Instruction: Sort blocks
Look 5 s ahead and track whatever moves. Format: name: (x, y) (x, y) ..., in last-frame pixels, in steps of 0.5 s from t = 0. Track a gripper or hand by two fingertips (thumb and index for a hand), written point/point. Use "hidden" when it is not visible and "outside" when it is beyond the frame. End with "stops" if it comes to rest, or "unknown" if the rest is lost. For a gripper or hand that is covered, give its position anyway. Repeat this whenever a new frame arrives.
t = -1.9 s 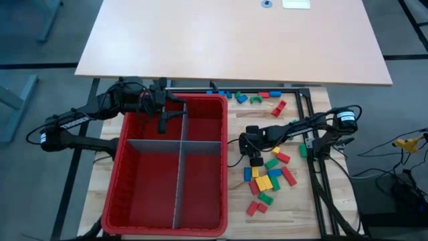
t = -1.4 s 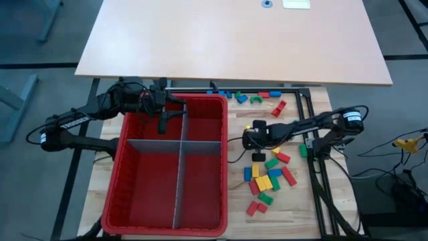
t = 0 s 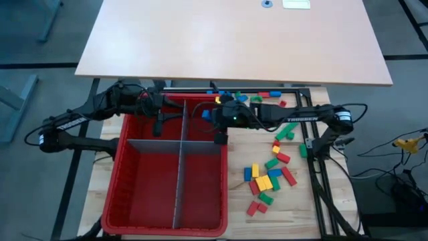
blue rectangular block: (207, 115) (197, 123) (195, 126) stops
right gripper: (207, 111)/(207, 120) (215, 109)/(213, 124) (236, 98)/(231, 113) (252, 114)/(248, 129) (262, 135)/(260, 149) (258, 149)/(257, 163) (254, 163)/(254, 177) (252, 165)/(256, 179) (250, 166)/(255, 180) (248, 166)/(253, 177) (253, 156)/(254, 169)

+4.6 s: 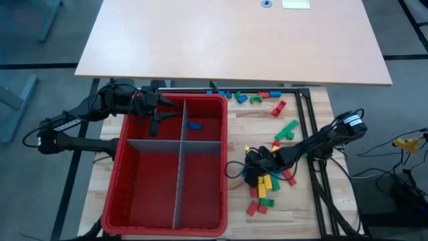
blue cylinder block: (246, 173) hidden hidden hidden hidden (253, 158) (253, 158) hidden hidden hidden hidden
right gripper: (248, 165)/(252, 177) (254, 155)/(255, 168) (258, 151)/(258, 165) (259, 151)/(256, 165) (258, 152)/(256, 166) (256, 153)/(255, 167) (252, 152)/(252, 165) (247, 149)/(246, 162) (245, 151)/(245, 163) (241, 153)/(243, 163) (242, 153)/(243, 162)

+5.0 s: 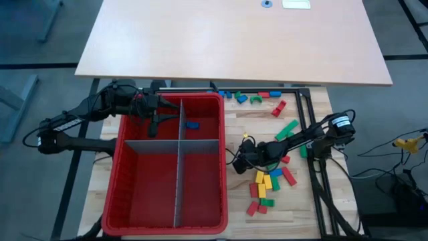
blue cylinder block: hidden hidden hidden (247, 127) (238, 118) (228, 110) (222, 119) (216, 128) (212, 134) stops
right gripper: (242, 153)/(243, 162) (244, 153)/(246, 161) (247, 145)/(247, 153) (249, 128)/(246, 136) (240, 116)/(236, 123) (231, 105)/(227, 113) (234, 104)/(230, 114) (237, 102)/(233, 115) (243, 101)/(239, 115) (255, 96)/(249, 109) (255, 85)/(247, 96)

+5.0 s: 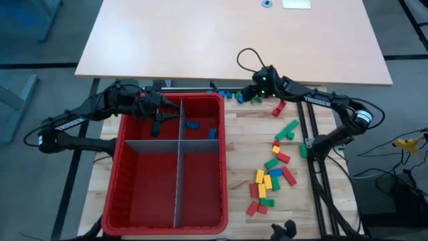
right gripper: (255, 85)/(247, 96) (247, 86)/(241, 98) (243, 87)/(239, 98) (235, 86)/(232, 97) (232, 87)/(231, 97) (230, 87)/(229, 98) (228, 88)/(228, 98) (227, 89)/(227, 98) (226, 90)/(227, 98) (224, 90)/(225, 98) (221, 89)/(223, 97)
human hand: outside (269, 236)/(279, 226) (263, 229)/(274, 218) (254, 221)/(263, 210) (252, 219)/(261, 207) (249, 217)/(258, 205) (247, 217)/(256, 205) (246, 219)/(256, 207) (246, 222)/(256, 210) (245, 224)/(255, 213) (243, 226)/(253, 215)

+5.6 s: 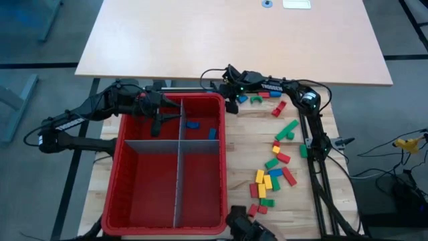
right gripper: (218, 88)/(220, 96) (230, 93)/(230, 104) (242, 98)/(241, 111) (256, 116)/(255, 130) (268, 139)/(269, 153) (271, 149)/(273, 162) (274, 158)/(277, 171) (277, 164)/(281, 176) (277, 166)/(282, 178) (275, 168)/(280, 180) (271, 170)/(278, 182)

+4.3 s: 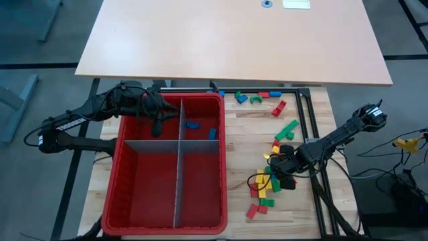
green block: (271, 168) (269, 168) (261, 164) (251, 159) (247, 158) stops
right gripper: (276, 167)/(282, 179) (272, 169)/(279, 181) (270, 171)/(278, 183) (270, 171)/(278, 184) (269, 170)/(277, 184) (268, 168)/(276, 182) (268, 165)/(275, 180) (267, 162)/(274, 177) (267, 163)/(272, 176) stops

